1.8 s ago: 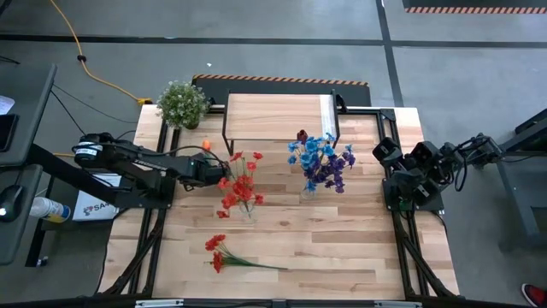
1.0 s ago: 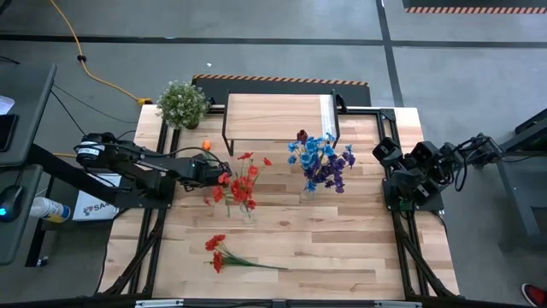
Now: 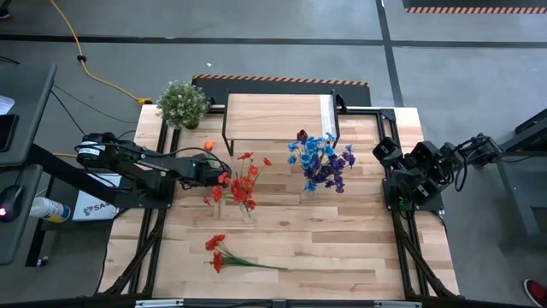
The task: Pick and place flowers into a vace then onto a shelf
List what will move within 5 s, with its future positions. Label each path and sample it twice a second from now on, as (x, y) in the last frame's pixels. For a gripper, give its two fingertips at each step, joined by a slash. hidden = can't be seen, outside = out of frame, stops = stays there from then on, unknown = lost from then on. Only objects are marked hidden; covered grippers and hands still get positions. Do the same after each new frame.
orange tulip: (214, 178) (210, 175) (208, 172) (204, 166) (202, 157) (201, 147) (199, 137) (205, 163) (223, 195) (239, 210) (246, 208)
robot's left gripper: (210, 178)/(211, 178) (208, 175)/(209, 175) (209, 170)/(210, 169) (204, 166)/(205, 165) (198, 154)/(199, 154) (198, 145)/(199, 145) (201, 143)/(202, 144) (204, 172)/(204, 173) (226, 206)/(227, 208) (235, 217)/(236, 219) (242, 207)/(244, 209)

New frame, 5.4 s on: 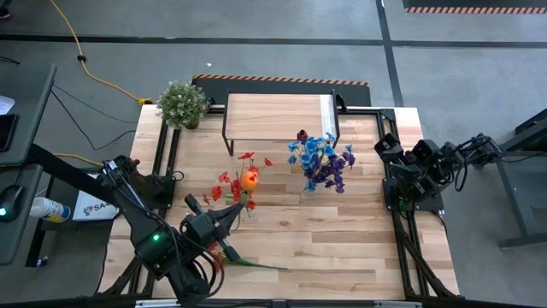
orange tulip: (244, 201) (242, 199) (244, 206) (270, 198) (276, 207) (277, 208) (272, 197) (267, 187) (262, 183) stops
robot's left gripper: (242, 203)/(243, 204) (242, 204)/(244, 205) (247, 213)/(248, 214) (271, 204)/(272, 205) (274, 219)/(275, 221) (272, 213)/(273, 214) (266, 198)/(267, 199) (263, 189)/(264, 190) (261, 185)/(262, 185) stops

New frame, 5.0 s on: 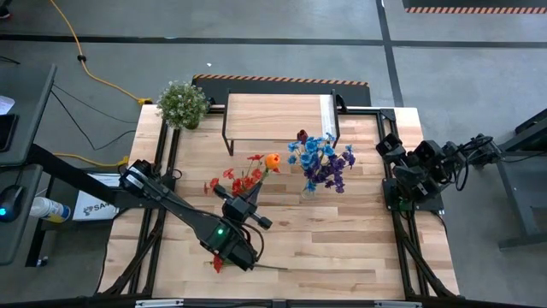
orange tulip: (262, 181) (260, 187) (261, 192) (259, 200) (257, 207) (256, 210) (254, 216) (252, 216) stops
robot's left gripper: (259, 183)/(261, 183) (258, 189)/(260, 190) (256, 189)/(260, 192) (255, 192)/(259, 196) (251, 203)/(256, 207) (250, 203)/(255, 207) (247, 209)/(252, 213) (245, 210)/(249, 215) (242, 213)/(246, 217) (238, 211)/(242, 216) (232, 226)/(236, 231)

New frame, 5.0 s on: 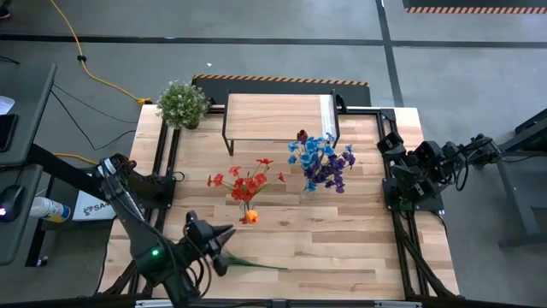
robot's left gripper: (232, 226)/(236, 231) (246, 263)/(248, 269) (257, 282)/(258, 287) (256, 296)/(258, 300) (239, 299)/(241, 303) outside outside outside outside (216, 281)/(219, 286) (235, 267)/(237, 273)
robot's right gripper: (390, 166)/(383, 155) (390, 166)/(383, 155) (397, 176)/(388, 165) (390, 205)/(377, 194) (368, 245)/(355, 233) (321, 274)/(311, 261) (296, 289)/(289, 277) (285, 292)/(281, 280) (283, 287)/(280, 276) stops

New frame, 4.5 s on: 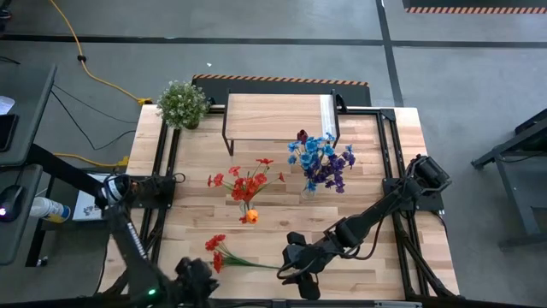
robot's left gripper: (216, 281)/(219, 286) (235, 267)/(237, 273) (241, 265)/(242, 271) (243, 265)/(244, 272) (248, 262)/(248, 268) (250, 265)/(251, 271) (254, 267)/(255, 273) (254, 260)/(255, 266) (255, 262)/(255, 268) (256, 258)/(258, 266) (253, 254)/(256, 274)

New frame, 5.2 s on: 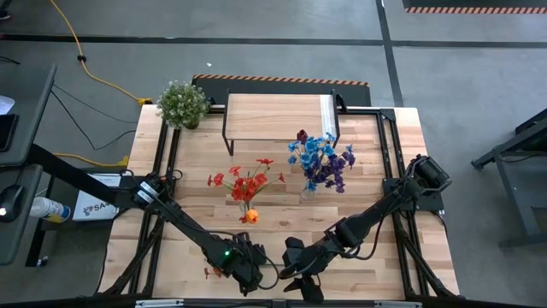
red flower bunch with green leaves: (237, 263) (238, 263) (236, 268) (230, 275) (223, 284) (215, 290) (212, 295) (223, 292) (231, 283) (241, 277) (249, 273)
robot's left gripper: (253, 253)/(256, 271) (253, 258)/(254, 264) (254, 263)/(254, 265) (249, 271)/(249, 273) (240, 277)/(240, 280) (235, 285)/(236, 288) (232, 293)/(232, 296) (244, 290)/(244, 293) (252, 278)/(252, 281) (261, 270)/(262, 272) (269, 270)/(270, 273)
robot's right gripper: (284, 292)/(281, 281) (284, 292)/(281, 281) (284, 293)/(281, 282) (282, 298)/(277, 287) (280, 301)/(275, 289) (288, 295)/(280, 283) (297, 280)/(289, 266) (302, 264)/(295, 250) (304, 274)/(297, 260) (304, 267)/(300, 254) (300, 266)/(296, 253)

